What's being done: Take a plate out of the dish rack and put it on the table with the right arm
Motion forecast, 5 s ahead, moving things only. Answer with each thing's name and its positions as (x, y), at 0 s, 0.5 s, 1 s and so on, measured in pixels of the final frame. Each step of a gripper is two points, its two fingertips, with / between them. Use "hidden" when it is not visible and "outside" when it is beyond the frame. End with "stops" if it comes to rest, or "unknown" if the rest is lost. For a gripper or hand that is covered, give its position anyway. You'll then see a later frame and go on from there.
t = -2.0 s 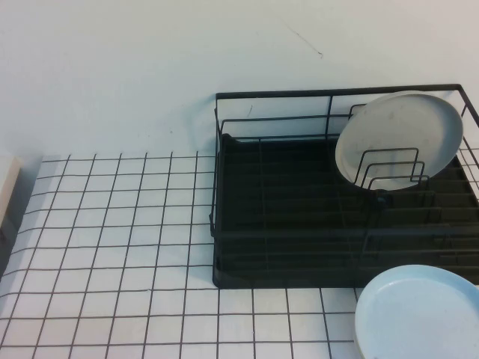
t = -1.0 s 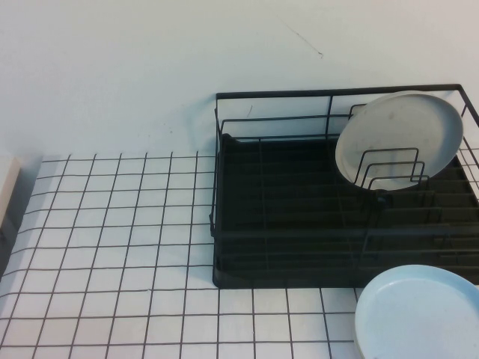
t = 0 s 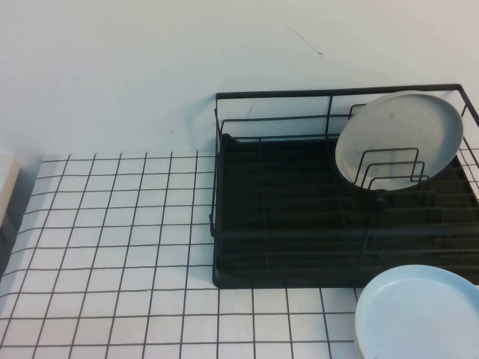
grey plate: (399, 141) (399, 141) (399, 141) (399, 141) (399, 141) (398, 141) (396, 142) (394, 137) (407, 97) (434, 228) (441, 312)
robot gripper: outside outside outside outside outside outside outside (435, 109)/(439, 106) (454, 40)/(458, 37) outside outside

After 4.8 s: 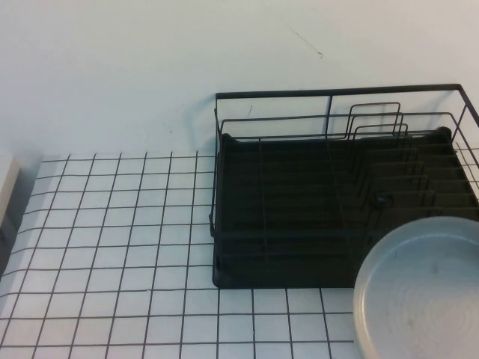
grey plate: (442, 308) (440, 318) (437, 325) (431, 327) (427, 328) stops

